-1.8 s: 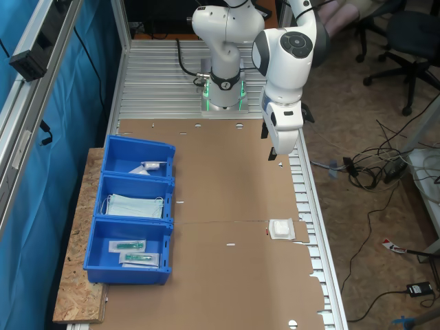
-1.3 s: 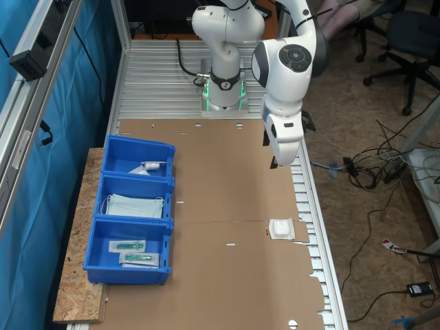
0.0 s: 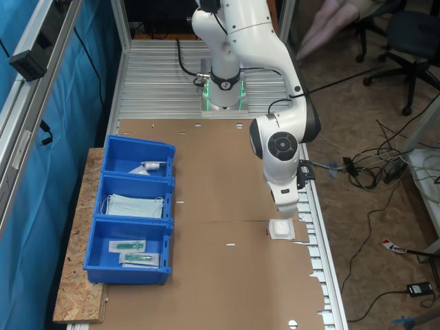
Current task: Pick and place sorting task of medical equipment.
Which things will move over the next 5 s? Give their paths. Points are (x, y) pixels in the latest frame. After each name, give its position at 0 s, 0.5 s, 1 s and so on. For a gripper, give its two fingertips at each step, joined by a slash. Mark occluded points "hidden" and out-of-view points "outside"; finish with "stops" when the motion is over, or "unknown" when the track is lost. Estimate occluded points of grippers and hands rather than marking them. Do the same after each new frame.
gripper: (280, 211)/(274, 188) (281, 223)/(275, 201) (281, 230)/(276, 208) (283, 231)/(277, 209) (280, 236)/(275, 214) (278, 238)/(273, 216) (277, 239)/(272, 216) (278, 238)/(273, 216) (278, 238)/(273, 216) stops

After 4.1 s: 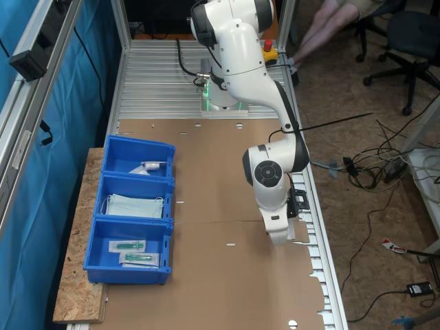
white gauze packet: (282, 229) (282, 229) (282, 229) (282, 228) (282, 228) (282, 228) (282, 228) (282, 227) (281, 226) (272, 222) (243, 208)
gripper: (277, 238)/(273, 216) (273, 239)/(268, 217) (276, 238)/(271, 216) (279, 237)/(274, 215) (279, 237)/(274, 215) (279, 237)/(274, 215) (279, 237)/(274, 215) (278, 235)/(274, 219) (277, 229)/(276, 224) (268, 227)/(267, 223) (238, 212)/(238, 208)

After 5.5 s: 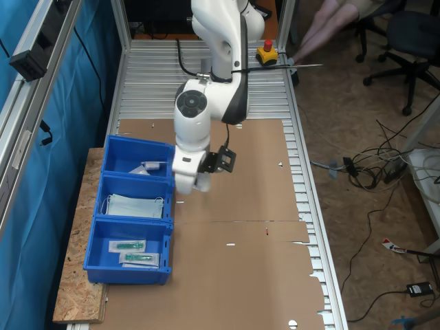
white gauze packet: (200, 182) (155, 162) (154, 156) (153, 150) (153, 146) (153, 146) (156, 157) (160, 173) stops
gripper: (189, 182)/(191, 178) (149, 164)/(152, 161) (141, 154)/(144, 150) (145, 147)/(148, 144) (147, 146)/(150, 142) (147, 146)/(150, 142) (147, 146)/(150, 142) (142, 152)/(155, 136) (145, 158)/(160, 139) (184, 162)/(193, 141) (229, 152)/(231, 132)

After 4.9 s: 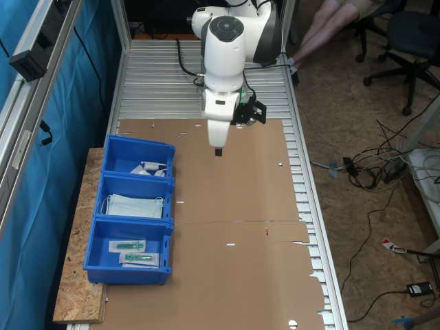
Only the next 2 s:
gripper: (222, 154)/(225, 134) (242, 148)/(241, 128) stops

